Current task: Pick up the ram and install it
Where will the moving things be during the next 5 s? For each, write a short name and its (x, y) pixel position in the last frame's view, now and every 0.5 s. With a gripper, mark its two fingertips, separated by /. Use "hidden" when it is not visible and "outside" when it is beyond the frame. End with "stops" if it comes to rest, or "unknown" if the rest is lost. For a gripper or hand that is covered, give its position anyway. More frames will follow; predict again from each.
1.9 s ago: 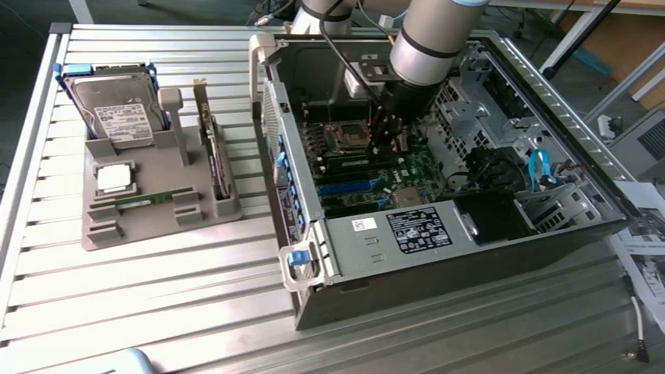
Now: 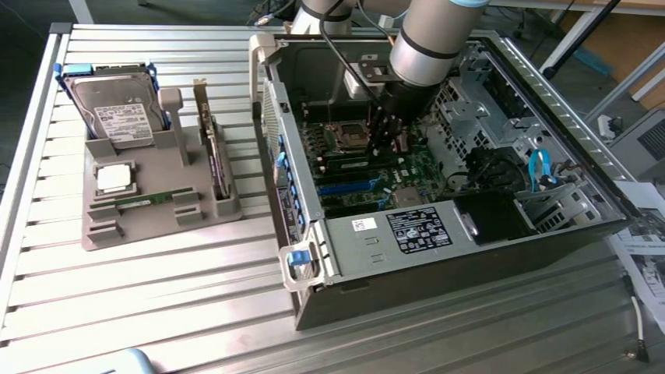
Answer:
gripper: (366, 205)/(366, 210) (366, 204)/(367, 209) (366, 202)/(367, 207) (367, 199)/(368, 204) (368, 197)/(368, 202) (368, 195)/(369, 200) (369, 192)/(369, 197) (370, 189)/(370, 193) (370, 186)/(371, 190) (371, 182)/(372, 186) (372, 178)/(373, 183)

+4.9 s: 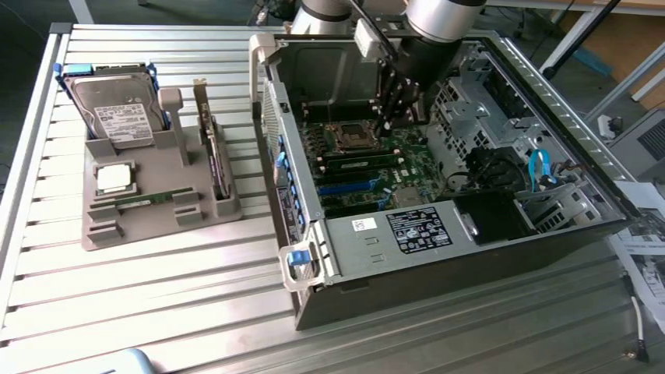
gripper: (372, 179)/(373, 184) (373, 174)/(374, 179) (374, 169)/(375, 174) (375, 164)/(376, 169) (376, 159)/(377, 164) (377, 155)/(378, 160) stops

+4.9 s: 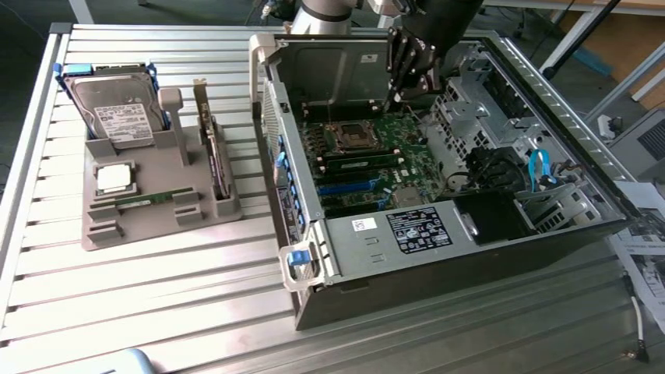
gripper: (378, 156)/(378, 156) (379, 156)/(379, 156) (379, 156)/(379, 156) (379, 156)/(379, 156) (387, 156)/(387, 156) (393, 156)/(393, 156) (397, 156)/(397, 156) (399, 156)/(399, 156) (406, 156)/(406, 157) stops

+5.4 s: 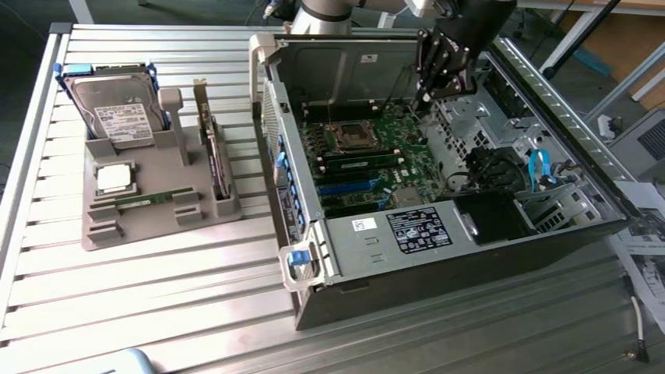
gripper: (411, 158)/(411, 158) (410, 161)/(410, 161) (408, 166)/(408, 166) (407, 171)/(407, 171) (405, 176)/(405, 176) (404, 180)/(404, 180) (402, 184)/(402, 184) (401, 188)/(401, 189) (399, 192)/(399, 193) (398, 196)/(398, 196) (397, 200)/(397, 200)

